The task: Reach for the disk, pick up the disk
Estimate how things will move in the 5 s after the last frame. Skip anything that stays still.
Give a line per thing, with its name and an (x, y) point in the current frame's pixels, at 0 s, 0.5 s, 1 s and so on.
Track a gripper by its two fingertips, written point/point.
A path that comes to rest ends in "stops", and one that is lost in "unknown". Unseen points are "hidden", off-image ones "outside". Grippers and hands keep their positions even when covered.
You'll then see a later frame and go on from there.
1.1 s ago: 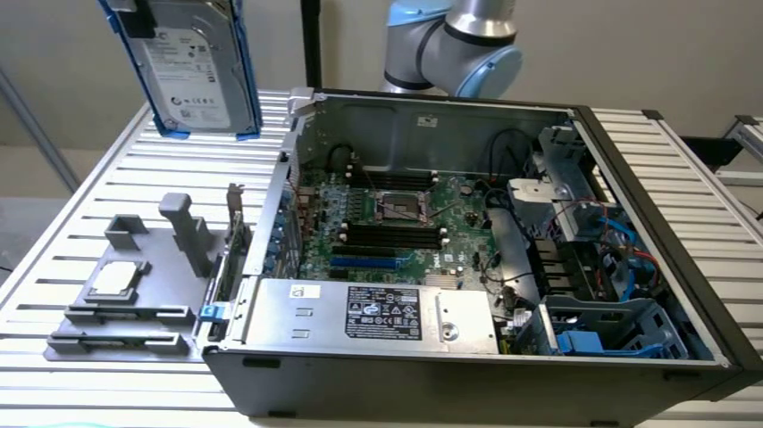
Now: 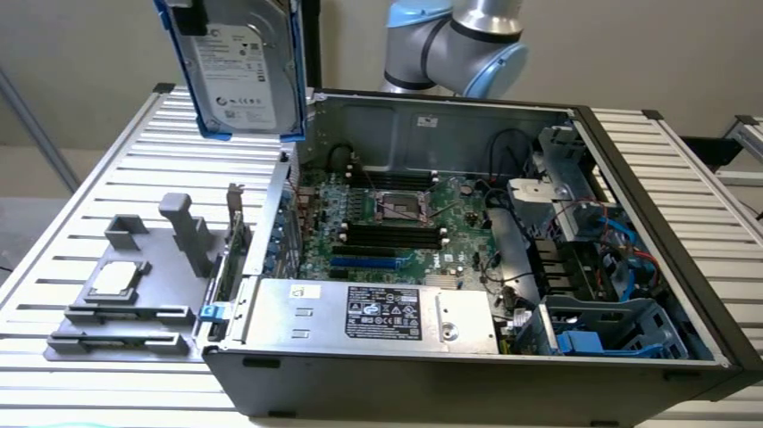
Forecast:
hard disk in blue caddy: (238, 63) (259, 66) (281, 71) (305, 76) (328, 82) (351, 89) (374, 97) (399, 105) (426, 113) (454, 121) (481, 129)
gripper: (219, 24)/(214, 38) (242, 27)/(238, 41) (266, 31)/(263, 45) (290, 37)/(288, 51) (314, 44)/(313, 59) (339, 51)/(339, 67) (364, 59)/(366, 76) (391, 67)/(394, 84) (418, 75)/(422, 94) (447, 84)/(452, 103) (476, 93)/(483, 113)

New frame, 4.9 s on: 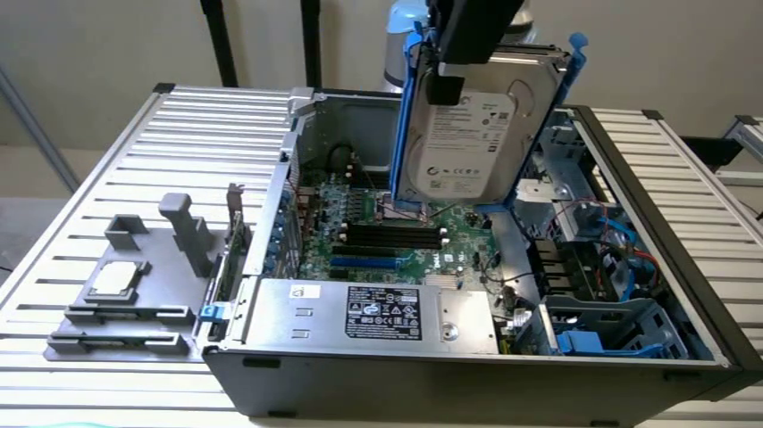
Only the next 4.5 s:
hard disk in blue caddy: (476, 127) (505, 136) (535, 145) (566, 154) (598, 163) (632, 174) (663, 183) (694, 191) (709, 199) (718, 203)
gripper: (470, 91)/(476, 111) (499, 101)/(508, 121) (530, 110)/(540, 132) (561, 120)/(573, 142) (594, 130)/(608, 154) (628, 140)/(645, 164) (663, 148)/(682, 174) (696, 158)/(717, 184) (720, 166)/(743, 193) (719, 174)/(742, 201)

